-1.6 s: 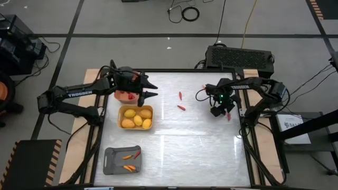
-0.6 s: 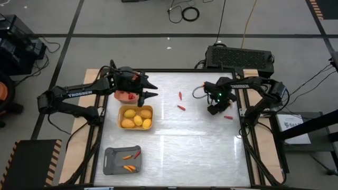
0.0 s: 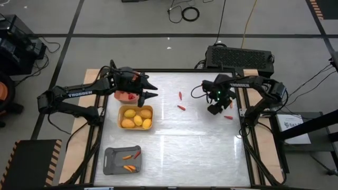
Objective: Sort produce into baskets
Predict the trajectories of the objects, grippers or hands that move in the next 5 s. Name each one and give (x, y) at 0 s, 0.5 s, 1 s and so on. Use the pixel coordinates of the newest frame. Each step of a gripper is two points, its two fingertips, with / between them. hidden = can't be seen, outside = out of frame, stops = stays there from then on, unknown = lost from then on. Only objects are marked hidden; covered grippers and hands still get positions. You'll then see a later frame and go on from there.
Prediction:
red chili pepper: (228, 117) (228, 117) (228, 117) (228, 117) (222, 119) (192, 128) (163, 138) (138, 148) (135, 155) (139, 159) (139, 159)
robot's left gripper: (158, 89)/(158, 95) (158, 89)/(158, 95) (158, 89)/(158, 95) (158, 90)/(158, 96) (158, 91)/(158, 96) (151, 93)/(151, 98) (143, 101)/(142, 106) (141, 102)/(141, 107) (141, 102)/(140, 108) (141, 102)/(140, 108) (141, 99)/(141, 104)
robot's right gripper: (221, 113)/(225, 110) (222, 116)/(226, 112) (226, 120)/(230, 116) (226, 120)/(229, 116) (224, 115)/(225, 115) (195, 112)/(196, 112) (153, 129)/(153, 128) (136, 148)/(135, 148) (134, 154)/(133, 152) (136, 150)/(133, 146) (153, 137)/(152, 135)

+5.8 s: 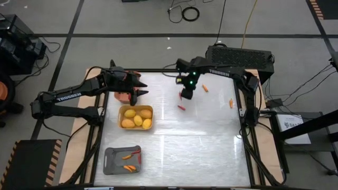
red chili pepper: (182, 108) (182, 108) (182, 108) hidden hidden hidden hidden hidden (135, 160) stops
robot's left gripper: (147, 86)/(148, 92) (147, 86)/(148, 91) (147, 87)/(149, 92) (147, 87)/(149, 92) (147, 88)/(148, 93) (145, 91)/(146, 96) (143, 98)/(143, 103) (143, 99)/(143, 104) (144, 99)/(143, 105) (143, 101)/(143, 106) (143, 104)/(143, 109)
robot's right gripper: (185, 99)/(185, 98) (180, 100)/(183, 97) (178, 107)/(181, 104) (179, 108)/(181, 106) (172, 109)/(172, 109) (159, 119)/(160, 118) (142, 128)/(142, 128) (133, 147)/(132, 146) (135, 153)/(134, 149) (137, 151)/(136, 148) (164, 113)/(165, 110)

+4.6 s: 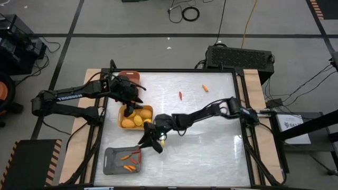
red chili pepper: (180, 96) hidden hidden (180, 96) (179, 100) hidden hidden hidden (136, 149) (134, 152) (136, 157)
robot's left gripper: (143, 103)/(143, 108) (144, 102)/(144, 108) (147, 95)/(148, 100) (146, 91)/(148, 96) (146, 91)/(148, 96) (143, 94)/(144, 100) (140, 96)/(140, 102) stops
robot's right gripper: (138, 148)/(137, 145) (170, 102)/(172, 100) (178, 91)/(182, 89) (177, 97)/(182, 94) (178, 98)/(178, 98) (167, 107)/(167, 107) (148, 123)/(148, 123) (135, 136)/(135, 136) (134, 148)/(134, 148) (131, 152)/(131, 152) (128, 159)/(127, 153)

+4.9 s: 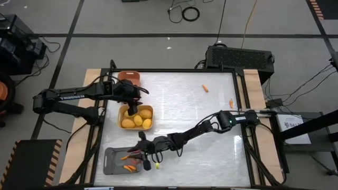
orange chili pepper: (231, 103) (231, 103) (231, 103) (231, 103) (231, 103) (225, 103) (219, 103) (213, 102) (174, 121) (147, 143) (136, 156)
robot's left gripper: (141, 98)/(142, 103) (140, 98)/(142, 104) (142, 97)/(143, 103) (144, 96)/(145, 102) (143, 100)/(144, 105) (149, 96)/(150, 101) (151, 94)/(152, 99) (151, 94)/(152, 100) (148, 97)/(149, 102) stops
robot's right gripper: (128, 157)/(127, 153) (130, 155)/(130, 149) (159, 122)/(159, 118) (198, 91)/(201, 87) (222, 93)/(228, 90) (229, 105)/(234, 102) (229, 104)/(231, 103) (213, 103)/(213, 103) (167, 115)/(167, 115) (146, 143)/(146, 143) (135, 153)/(135, 152)

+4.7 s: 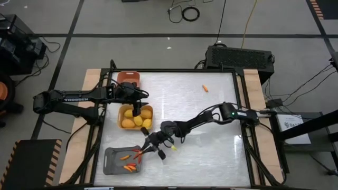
orange chili pepper: (139, 153) (134, 157) (130, 161) stops
robot's left gripper: (148, 98)/(148, 103) (147, 99)/(148, 105) (146, 100)/(147, 105) (144, 101)/(145, 106) (141, 97)/(143, 103) (144, 89)/(147, 93) (143, 87)/(147, 91) (143, 89)/(146, 93) (142, 91)/(145, 95) (142, 93)/(144, 98) (144, 96)/(145, 102)
robot's right gripper: (139, 153)/(138, 152) (135, 153)/(134, 152) (137, 155)/(134, 151) (142, 148)/(139, 146) (163, 129)/(160, 128) (187, 90)/(187, 88) (198, 80)/(201, 77) (200, 90)/(205, 88) (200, 90)/(200, 90) (180, 95)/(180, 95) (149, 126)/(149, 126)

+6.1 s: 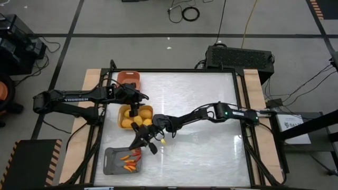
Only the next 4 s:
orange chili pepper: (133, 150) (124, 152) stops
robot's left gripper: (145, 99)/(145, 104) (145, 99)/(145, 105) (145, 99)/(145, 105) (144, 96)/(145, 101) (148, 91)/(150, 96) (154, 95)/(155, 101) (146, 105)/(146, 110) (129, 98)/(129, 101) (133, 103)/(133, 103)
robot's right gripper: (129, 149)/(129, 149) (130, 149)/(128, 146) (134, 146)/(132, 144) (143, 140)/(143, 139) (170, 127)/(170, 127) (189, 118)/(189, 118) (197, 112)/(197, 112) (200, 112)/(200, 112) (205, 114)/(205, 114)

